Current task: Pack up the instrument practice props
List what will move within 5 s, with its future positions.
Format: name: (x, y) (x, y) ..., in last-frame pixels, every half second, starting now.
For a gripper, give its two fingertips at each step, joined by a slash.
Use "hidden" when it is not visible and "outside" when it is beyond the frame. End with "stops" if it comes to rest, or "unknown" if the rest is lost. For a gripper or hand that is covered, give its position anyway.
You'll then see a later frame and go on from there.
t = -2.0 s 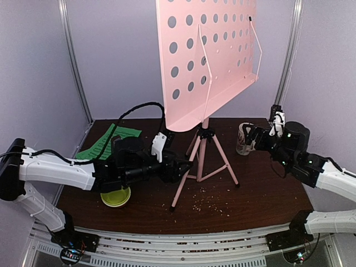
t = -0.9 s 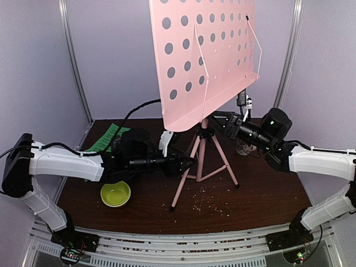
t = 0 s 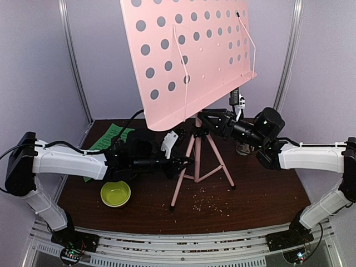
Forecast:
pink music stand: (190, 81) (189, 83) (187, 86) (184, 86) (181, 86) (179, 86) (177, 87) (183, 88) (186, 88) (189, 85) (188, 83)
robot's left gripper: (190, 159)/(192, 161) (187, 162)/(188, 164) (187, 165)/(188, 168) (187, 167)/(188, 169) (186, 167)/(187, 169) (184, 169)/(184, 171) (183, 170)/(183, 172) (183, 171)/(183, 173) (184, 170)/(184, 173) (187, 166)/(187, 168) (187, 164)/(187, 167)
robot's right gripper: (199, 114)/(201, 111) (198, 116)/(200, 112) (200, 118)/(199, 112) (199, 116)/(197, 110) (198, 118)/(197, 114) (198, 120)/(197, 117) (194, 115)/(188, 111) (194, 111)/(188, 108) (196, 113)/(193, 110) (196, 113)/(194, 110) (192, 113)/(190, 110)

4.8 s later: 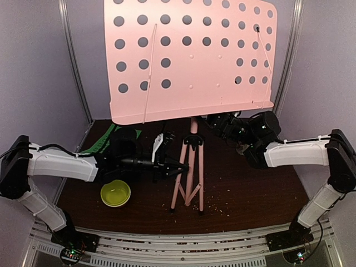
pink music stand: (190, 81) (184, 87) (188, 86) (189, 85) (195, 83) (204, 83) (213, 82) (212, 96) (202, 115) (191, 135) (181, 154)
robot's left gripper: (187, 164)/(188, 166) (180, 161)/(182, 170) (182, 162)/(188, 184) (186, 159)/(200, 178) (198, 154)/(210, 170) (207, 159)/(214, 169) (208, 164)/(213, 172) (202, 179)/(206, 184) (192, 190)/(197, 193) (184, 191)/(191, 192) (170, 198)/(179, 198)
robot's right gripper: (194, 112)/(192, 109) (190, 120)/(189, 116) (192, 120)/(192, 116) (192, 120)/(192, 116) (195, 119)/(196, 116) (200, 119)/(201, 116) (204, 117)/(205, 115) (205, 123)/(210, 123) (213, 139)/(228, 139) (235, 146)/(253, 148) (248, 144)/(267, 148)

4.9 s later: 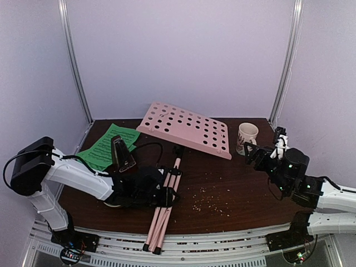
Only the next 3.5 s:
pink music stand: (180, 154) (186, 157) (188, 155) (186, 156) stops
robot's left gripper: (171, 197)/(179, 197) (174, 197)/(183, 198) (173, 191)/(183, 193) (170, 184)/(181, 188) (168, 176)/(185, 182) (177, 145)/(198, 157) (87, 116)/(105, 113) (67, 149)/(84, 142)
robot's right gripper: (246, 144)/(264, 148) (251, 144)/(270, 148) (250, 146)/(270, 150) (251, 146)/(270, 150) (251, 146)/(270, 150) (250, 125)/(270, 129) (273, 127)/(291, 136) (281, 145)/(298, 153)

